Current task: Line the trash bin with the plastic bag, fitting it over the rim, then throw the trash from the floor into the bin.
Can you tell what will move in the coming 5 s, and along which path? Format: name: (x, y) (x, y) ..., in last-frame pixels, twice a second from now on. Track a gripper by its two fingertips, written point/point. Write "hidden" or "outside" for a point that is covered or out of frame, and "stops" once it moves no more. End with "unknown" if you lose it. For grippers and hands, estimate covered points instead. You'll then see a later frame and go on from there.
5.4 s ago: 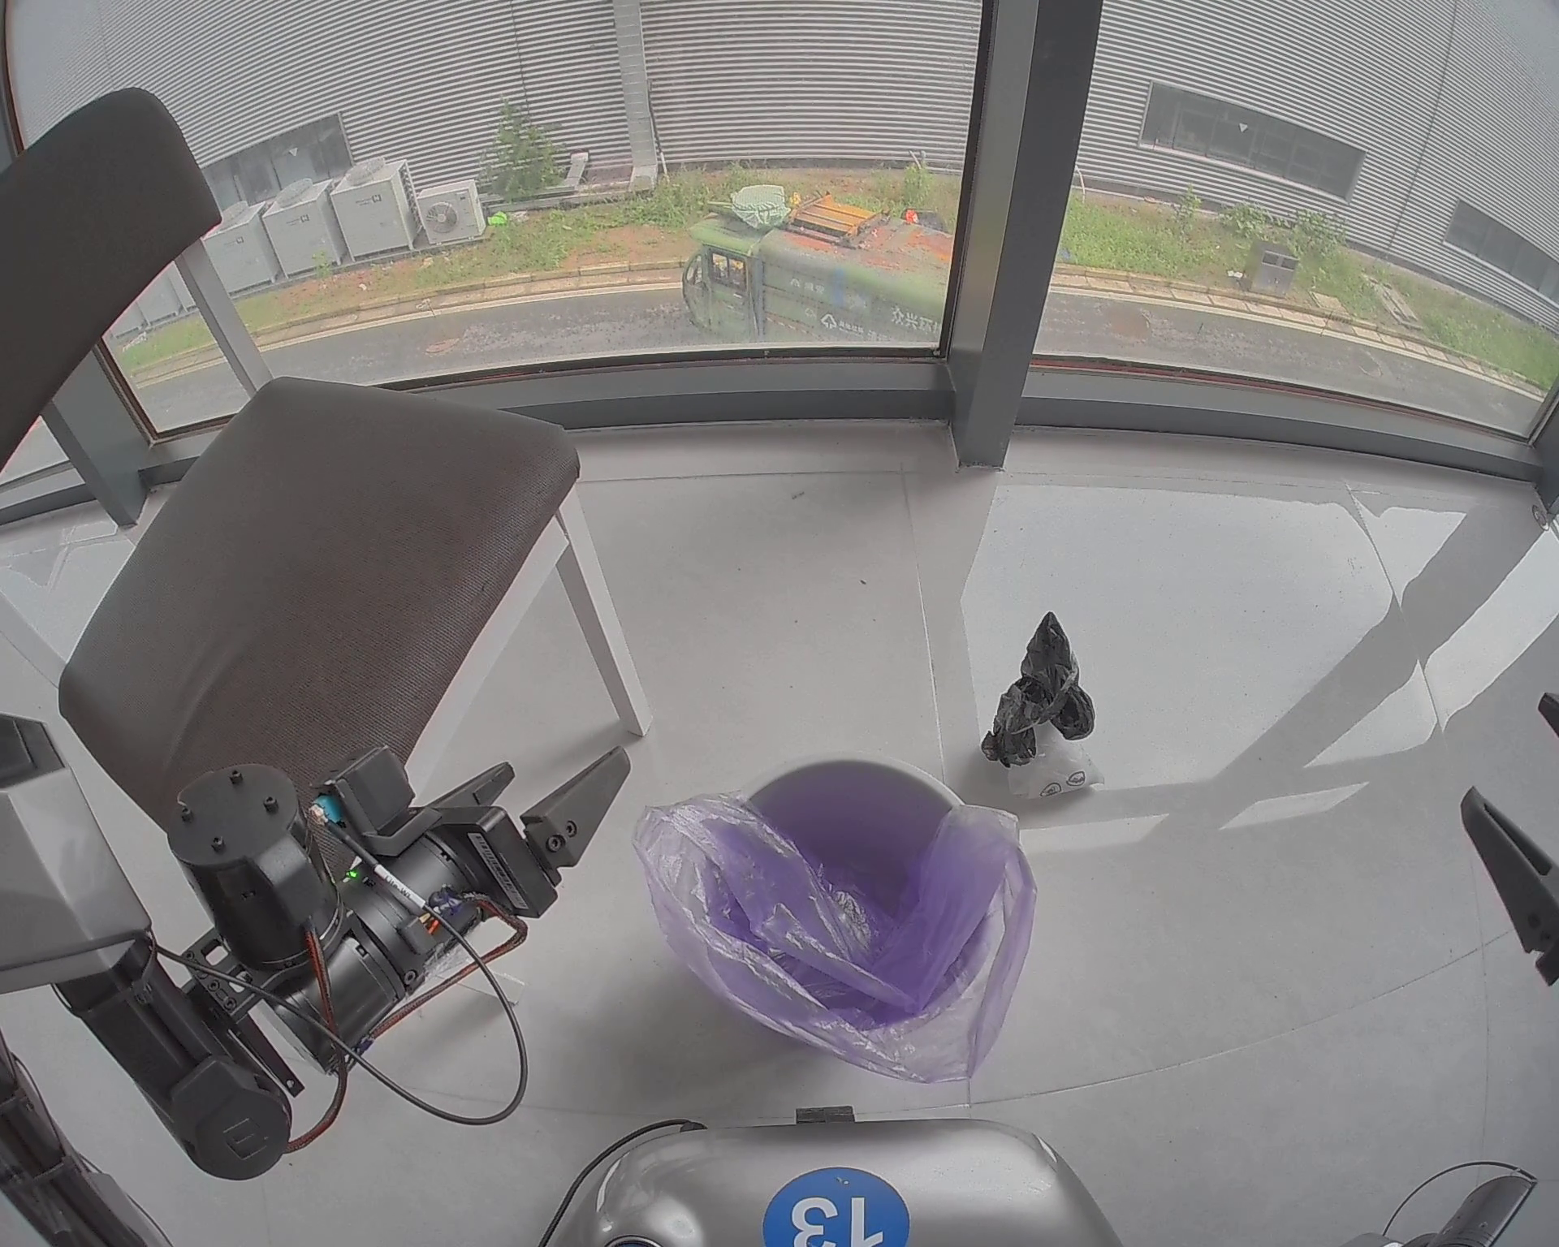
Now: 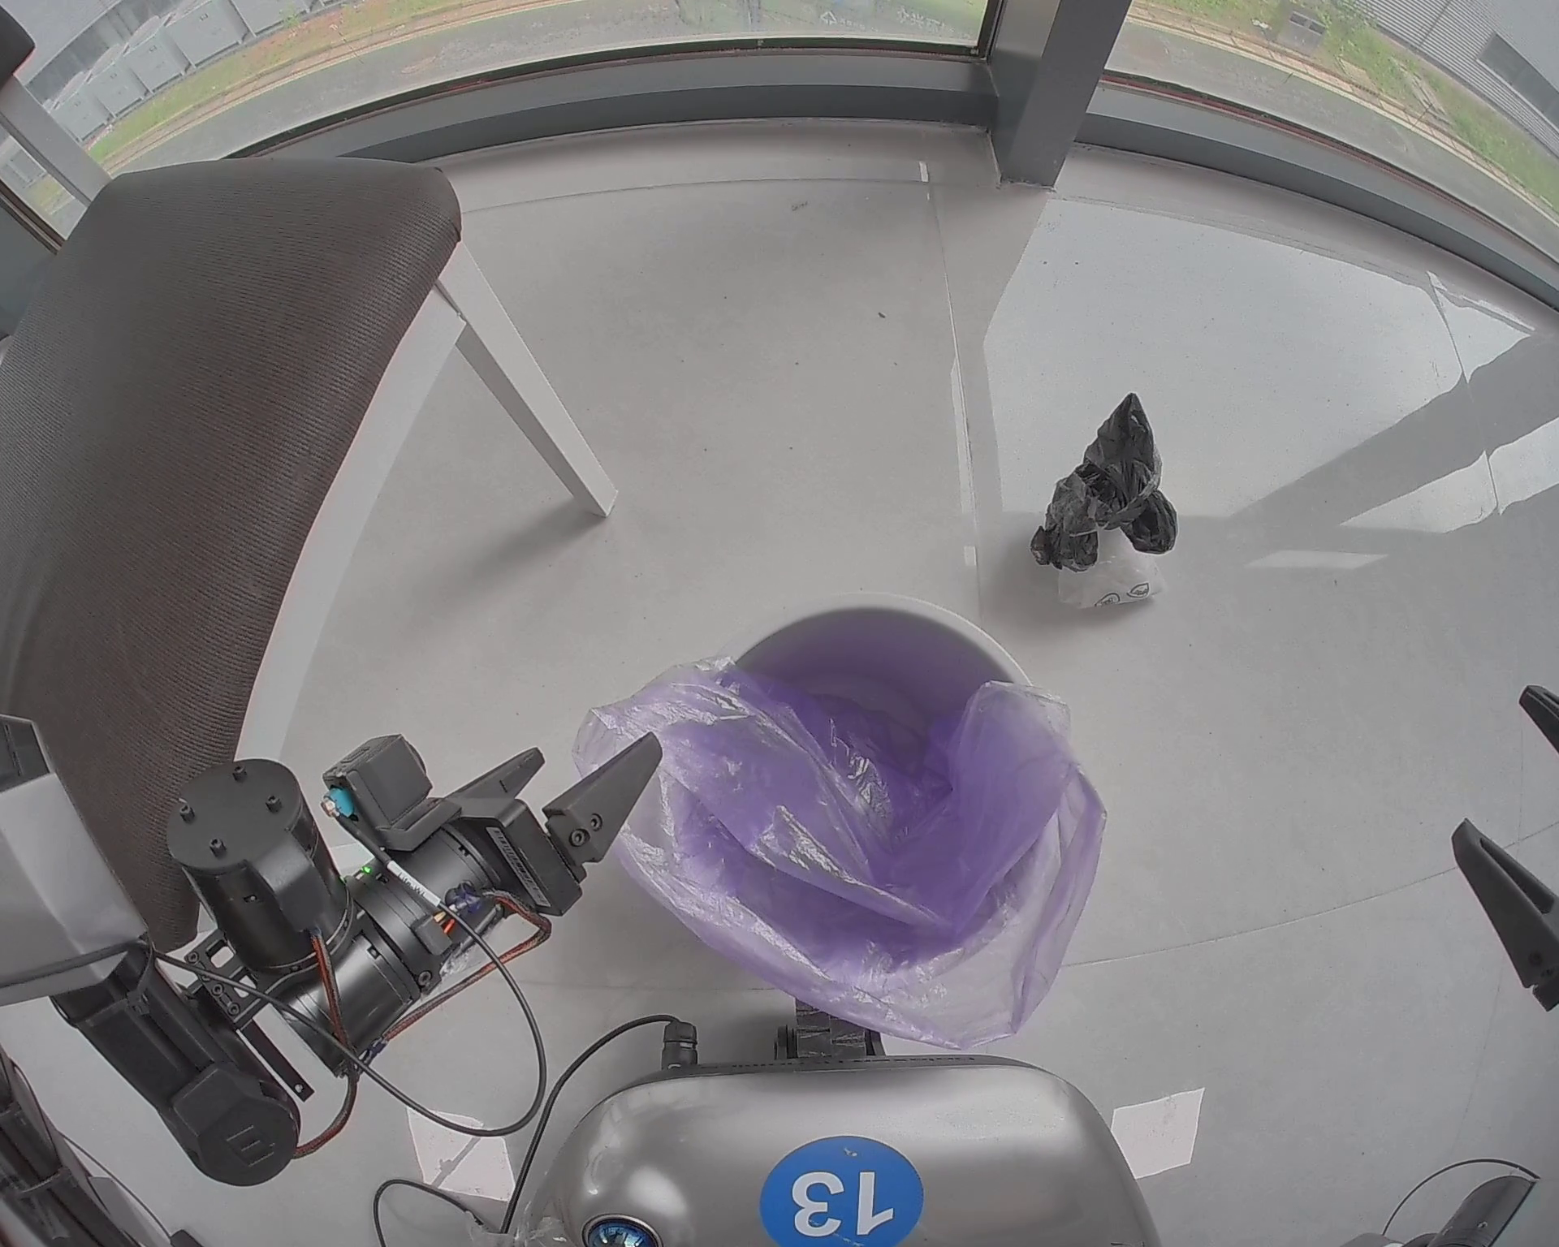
purple plastic bag: (845, 850) (845, 850) (845, 850) (857, 850) (890, 848) (912, 855) (907, 881) (902, 906) (897, 932) (893, 957) (888, 983)
robot's left gripper: (546, 771)/(660, 766) (538, 728)/(656, 723) (525, 707)/(642, 700) (523, 689)/(641, 683) (534, 668)/(657, 669) (533, 666)/(655, 665) (537, 654)/(659, 651) stops
robot's right gripper: (1462, 830)/(1523, 704) (1464, 823)/(1525, 698) (1484, 790)/(1540, 668) (1506, 747)/outside (1528, 782)/outside (1531, 819)/outside (1542, 815)/outside (1541, 830)/outside (1547, 845)/outside (1546, 852)/outside (1541, 916)/outside

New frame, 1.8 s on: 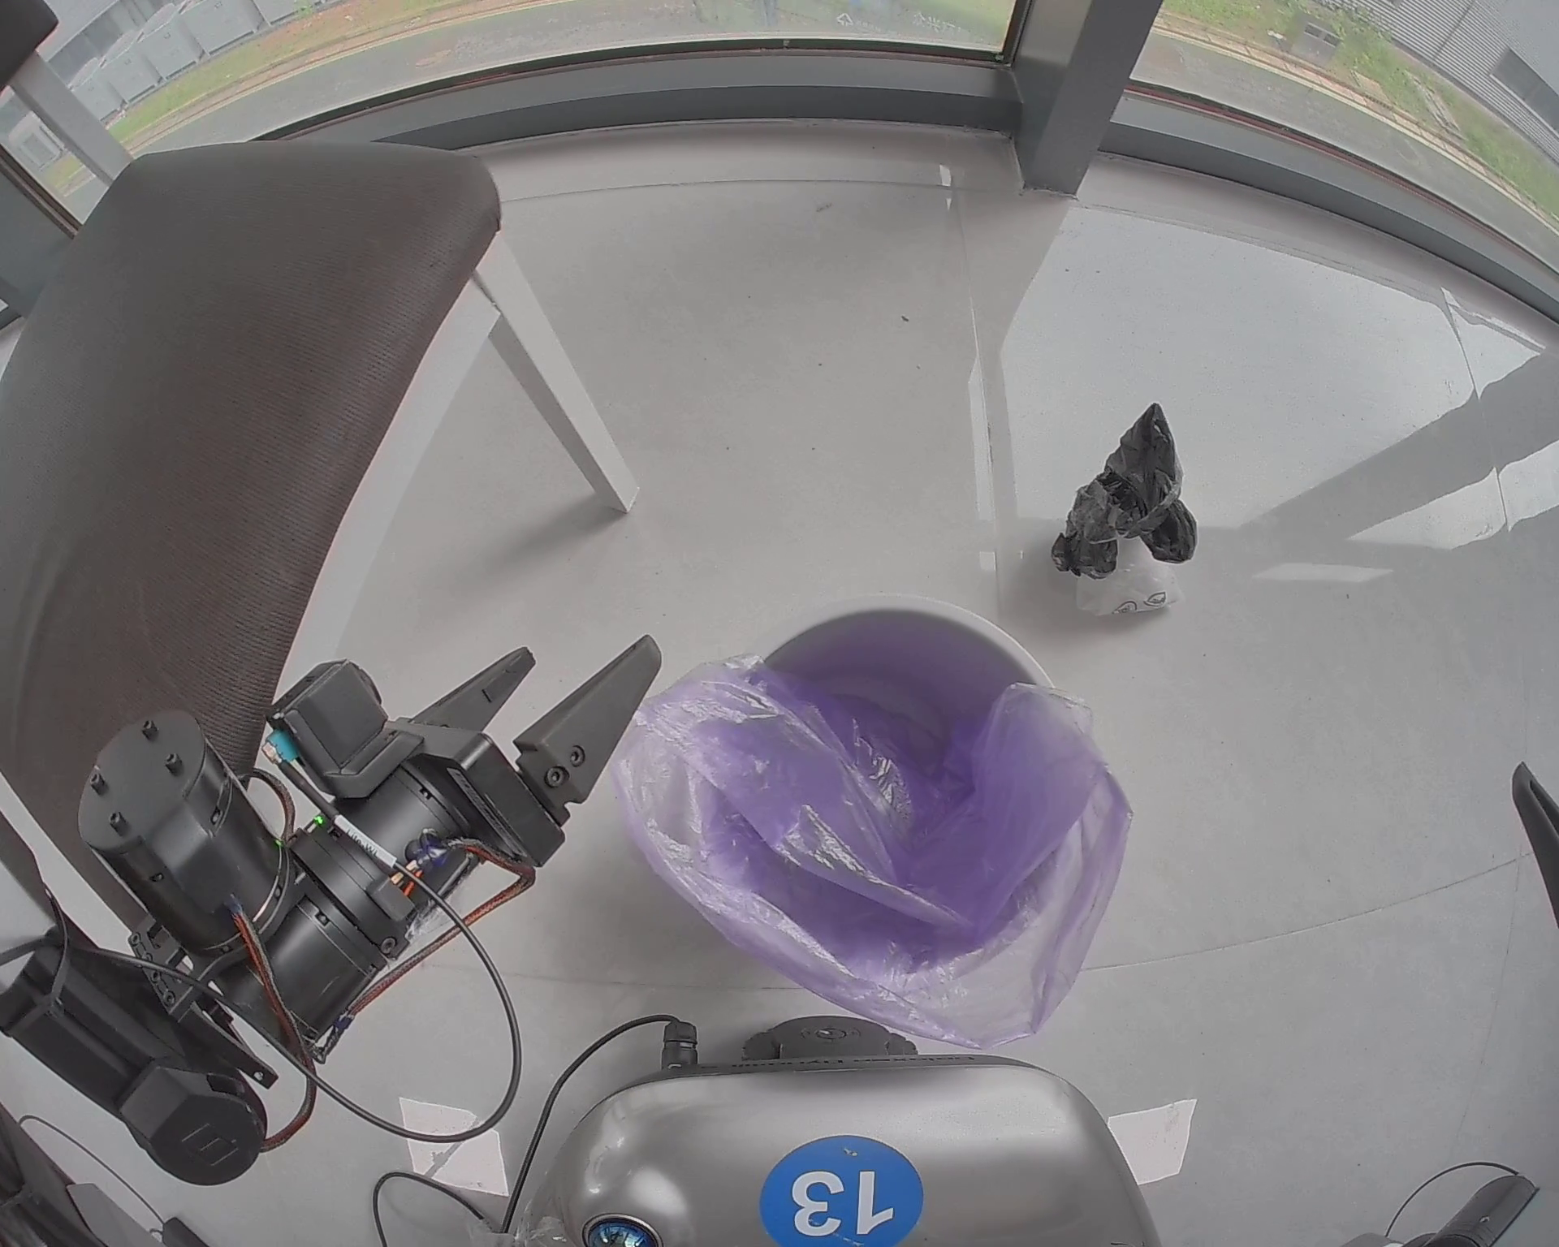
purple plastic bag: (874, 850) (913, 845) (909, 871) (904, 896) (899, 922) (895, 947) (890, 973) (885, 998) stops
robot's left gripper: (536, 671)/(659, 673) (532, 669)/(654, 668) (536, 658)/(658, 655) (538, 649)/(659, 644) (537, 644)/(657, 634) (537, 642)/(657, 632) (537, 644)/(656, 634) (544, 663)/(668, 662) (529, 740)/(665, 763) (527, 793)/(665, 820) (528, 780)/(668, 804)
robot's right gripper: (1520, 772)/outside (1521, 826)/outside (1542, 811)/outside (1541, 825)/outside (1545, 841)/outside (1547, 848)/outside (1540, 879)/outside (1528, 950)/(1557, 766) (1446, 872)/(1485, 732) (1330, 897)/(1386, 784) (1260, 899)/(1328, 794)

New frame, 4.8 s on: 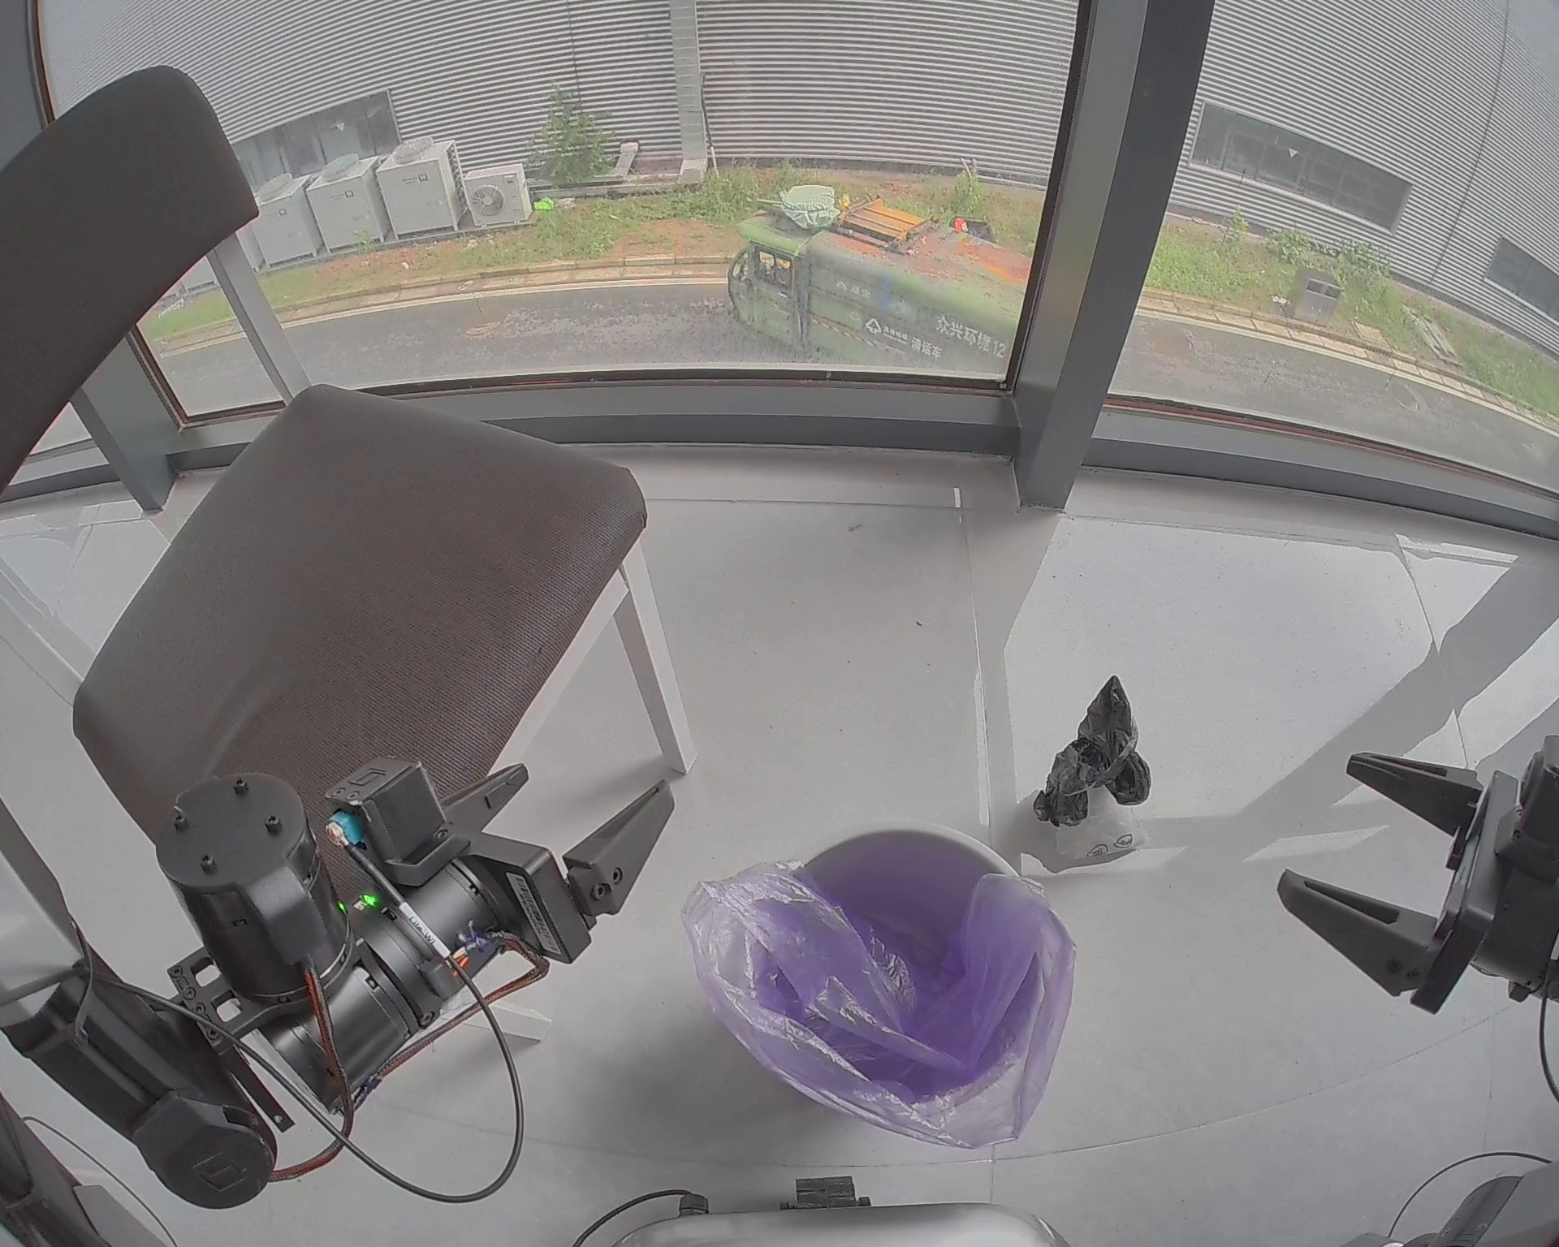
purple plastic bag: (884, 1003) (882, 985) (882, 976) (882, 962) stops
robot's left gripper: (530, 784)/(669, 809) (527, 774)/(666, 798) (525, 775)/(664, 799) (523, 842)/(661, 871) (555, 888)/(695, 902) (585, 886)/(711, 888) (623, 895)/(743, 897) (701, 898)/(713, 898) (722, 887)/(727, 887) (740, 881)/(746, 882) (738, 877)/(744, 878)
robot's right gripper: (1285, 884)/(1348, 775) (1252, 905)/(1321, 800) (1257, 907)/(1326, 800) (1259, 904)/(1327, 799) (1236, 780)/(1331, 748) (1084, 810)/(1201, 758) (1040, 887)/(1160, 809) (1029, 896)/(1148, 807) (1074, 913)/(1156, 787) (1050, 909)/(1124, 789) (1023, 907)/(1092, 794)

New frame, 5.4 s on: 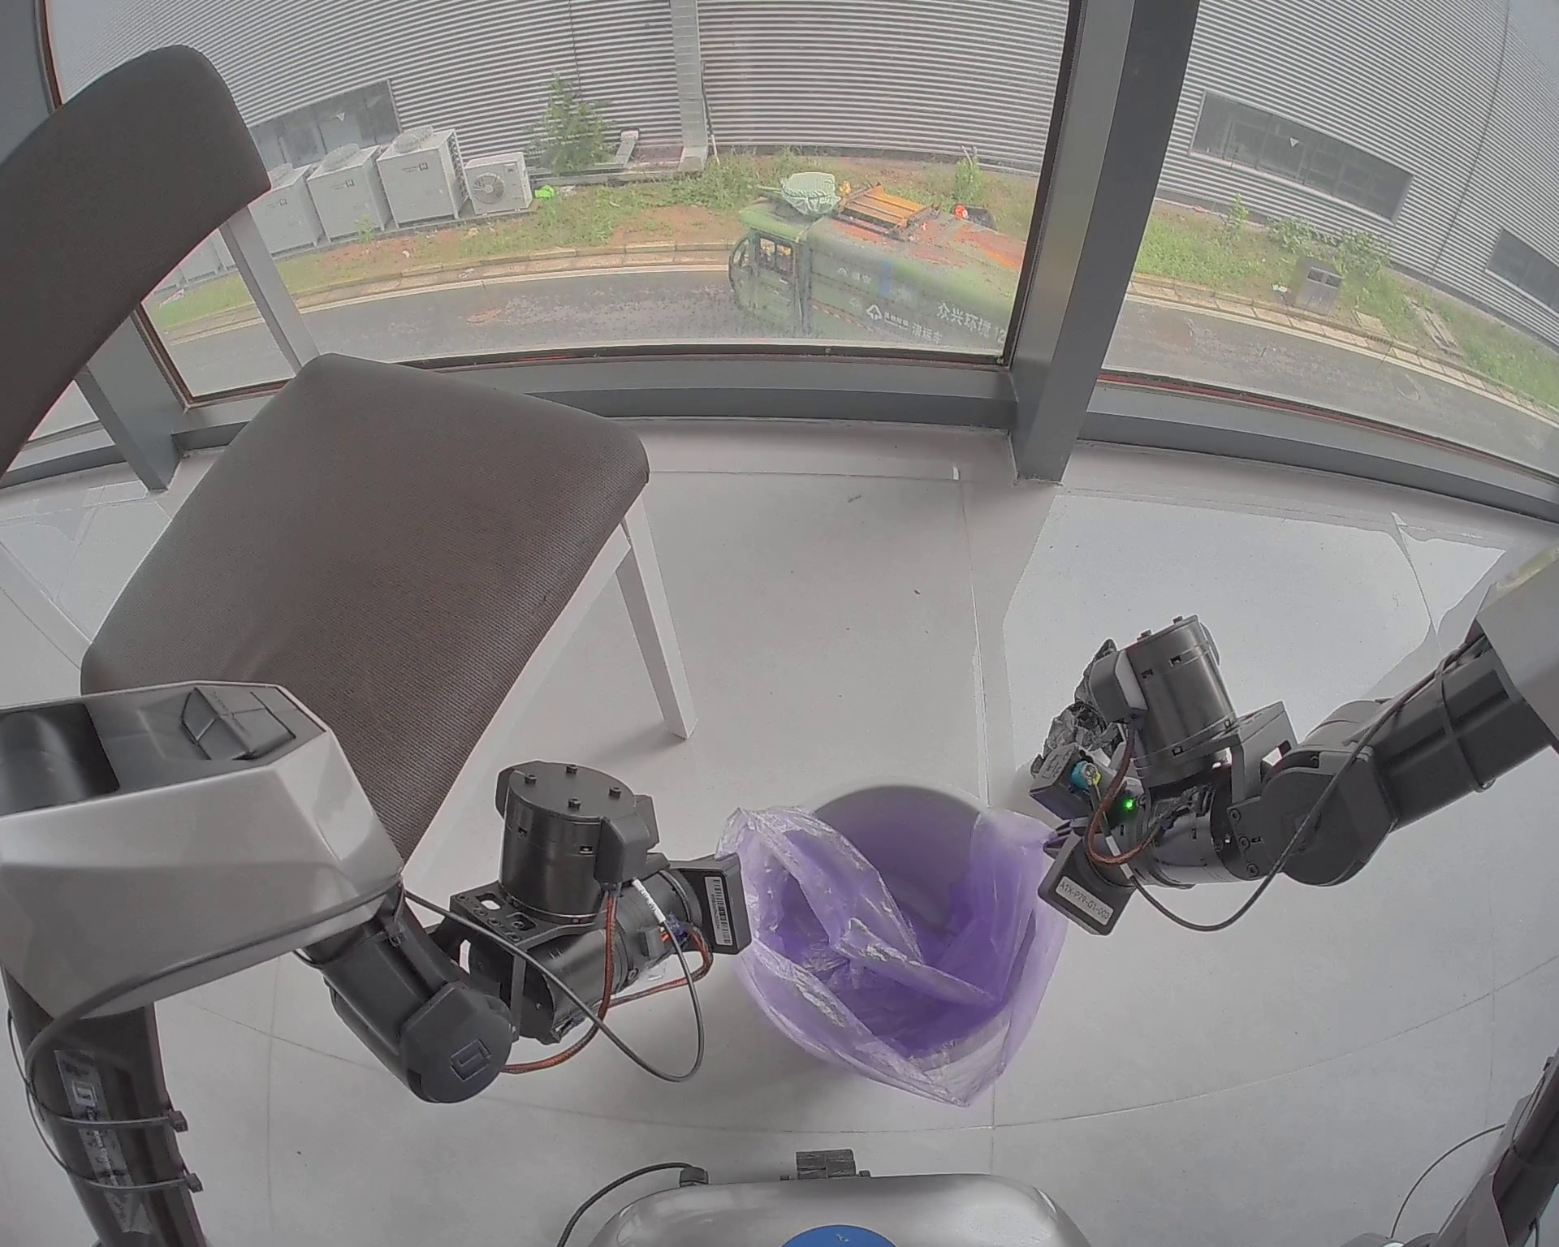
robot's left gripper: (731, 871)/(736, 872) (664, 814)/(670, 813) (649, 861)/(654, 861) (657, 904)/(662, 905) (662, 939)/(667, 939) (659, 952)/(666, 953) (603, 938)/(717, 969) (601, 936)/(715, 967) (597, 932)/(712, 962) (597, 931)/(712, 961) (586, 918)/(699, 945)
robot's right gripper: (1053, 852)/(1057, 847) (1105, 782)/(1109, 778) (1161, 841)/(1166, 838) (1140, 943)/(1173, 914) (1078, 889)/(1178, 790) (900, 932)/(987, 811) (821, 979)/(891, 869) (810, 979)/(879, 873) (802, 961)/(877, 860) (840, 907)/(845, 900) (882, 808)/(886, 804)

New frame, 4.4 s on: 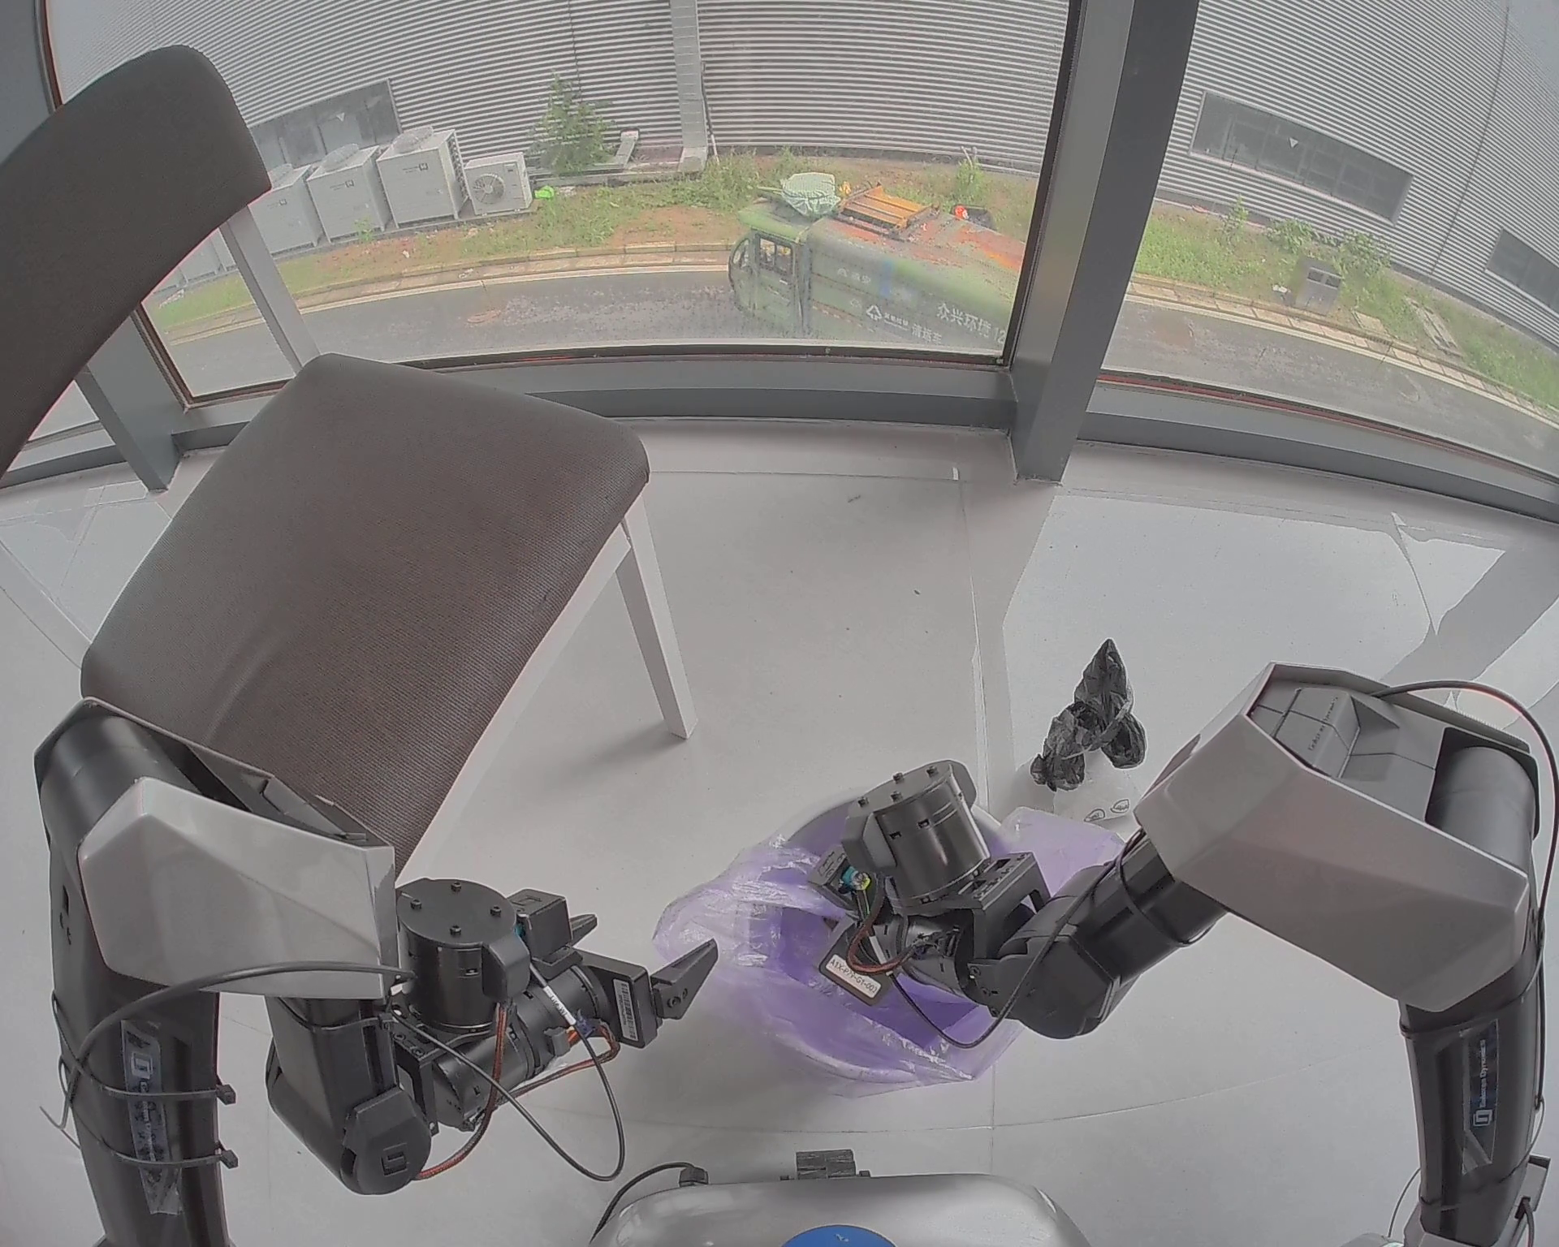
purple plastic bag: (884, 950) (900, 938) (916, 919) (909, 908) (898, 906) (895, 906) (894, 906) (894, 906) (894, 906) (901, 889) (899, 887)
robot's left gripper: (598, 931)/(712, 961) (590, 923)/(704, 951) (569, 898)/(683, 922) (569, 896)/(683, 919) (573, 896)/(686, 920) (588, 876)/(703, 901) (603, 834)/(721, 866) (648, 814)/(768, 848) (716, 824)/(835, 862) (695, 809)/(780, 829) (693, 787)/(699, 787)
robot's right gripper: (830, 923)/(852, 895) (872, 835)/(876, 830) (887, 716)/(891, 712) (852, 644)/(884, 619) (795, 759)/(898, 670) (934, 872)/(1010, 751) (991, 917)/(1043, 791) (988, 876)/(1005, 837) (995, 847)/(997, 842) (1031, 798)/(1034, 793) (1026, 740)/(1029, 736)

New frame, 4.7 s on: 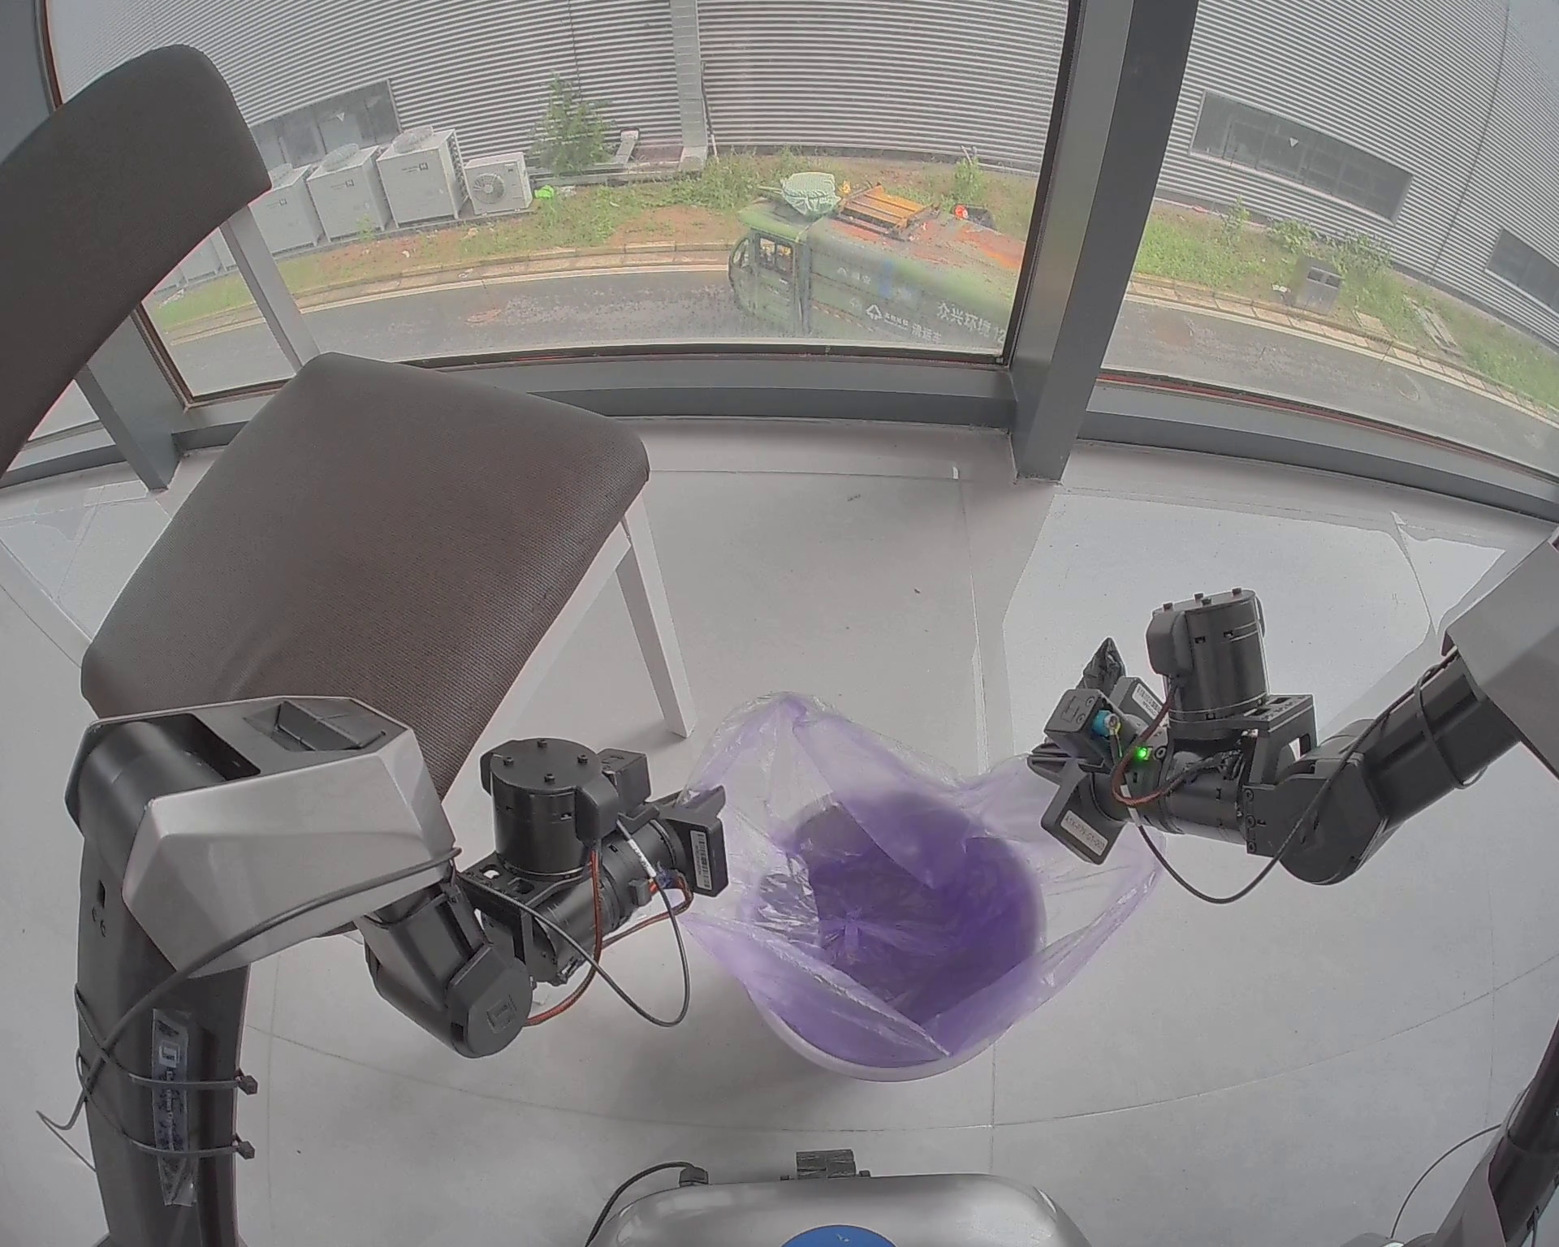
purple plastic bag: (904, 882) (895, 891) (887, 900) (879, 910) (871, 921) stops
robot's left gripper: (712, 801)/(723, 803) (691, 794)/(696, 795) (694, 832)/(699, 833) (688, 865)/(693, 866) (683, 914)/(688, 915) (669, 905)/(674, 906) (663, 878)/(668, 878) (649, 906)/(678, 914) (583, 920)/(692, 942) (573, 912)/(683, 934) (574, 909)/(684, 931)
robot's right gripper: (1033, 768)/(1037, 763) (1030, 735)/(1034, 731) (1025, 776)/(1029, 772) (1029, 813)/(1032, 810) (1032, 823)/(1035, 820) (1025, 764)/(1029, 761) (1025, 725)/(1029, 723) (1017, 794)/(1115, 728) (886, 1005)/(972, 886) (826, 1087)/(901, 977) (846, 1022)/(918, 925)

